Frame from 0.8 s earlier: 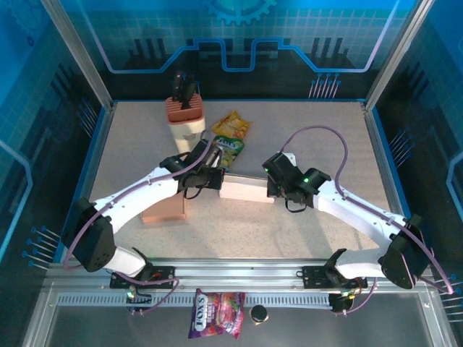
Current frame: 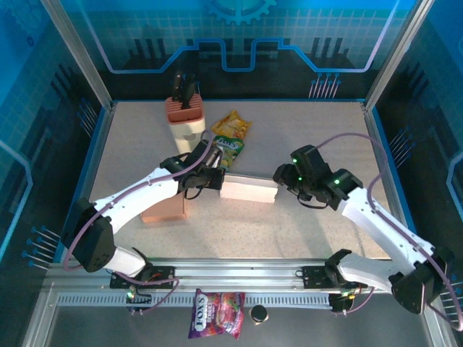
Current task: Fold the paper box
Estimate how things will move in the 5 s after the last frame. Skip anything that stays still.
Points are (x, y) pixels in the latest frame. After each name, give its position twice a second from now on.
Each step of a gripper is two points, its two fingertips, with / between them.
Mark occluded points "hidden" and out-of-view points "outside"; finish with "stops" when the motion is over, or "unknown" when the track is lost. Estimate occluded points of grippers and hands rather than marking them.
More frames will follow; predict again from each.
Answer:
robot's left gripper: (219, 179)/(219, 179) (219, 179)/(219, 179) (219, 179)/(219, 180) (217, 180)/(222, 180) (208, 175)/(219, 172) (213, 180)/(221, 176) (214, 181)/(221, 177) (214, 182)/(220, 178) (213, 176)/(219, 172) (213, 179)/(218, 176) (213, 180)/(218, 177)
robot's right gripper: (279, 177)/(293, 186) (279, 177)/(284, 195) (277, 180)/(279, 192) stops

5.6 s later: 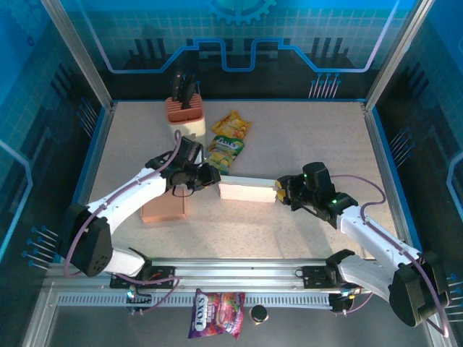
white paper box: (247, 189) (248, 189) (249, 191) (252, 198) (254, 202) stops
robot's left gripper: (214, 182)/(219, 180) (213, 182)/(220, 179) (217, 184)/(222, 181) (220, 190)/(224, 189) (215, 213)/(222, 211) (180, 173)/(199, 160) (132, 173)/(159, 166) (128, 177)/(154, 172) (135, 165)/(160, 161) (145, 169)/(169, 166) (146, 162)/(170, 159)
robot's right gripper: (277, 183)/(278, 191) (277, 185)/(279, 191) (278, 186)/(279, 191) (281, 185)/(285, 201) (290, 196)/(297, 209) (305, 180)/(328, 193) (315, 183)/(342, 186) (305, 170)/(331, 170) (306, 166)/(331, 166) (306, 162)/(331, 162) (303, 160)/(328, 159)

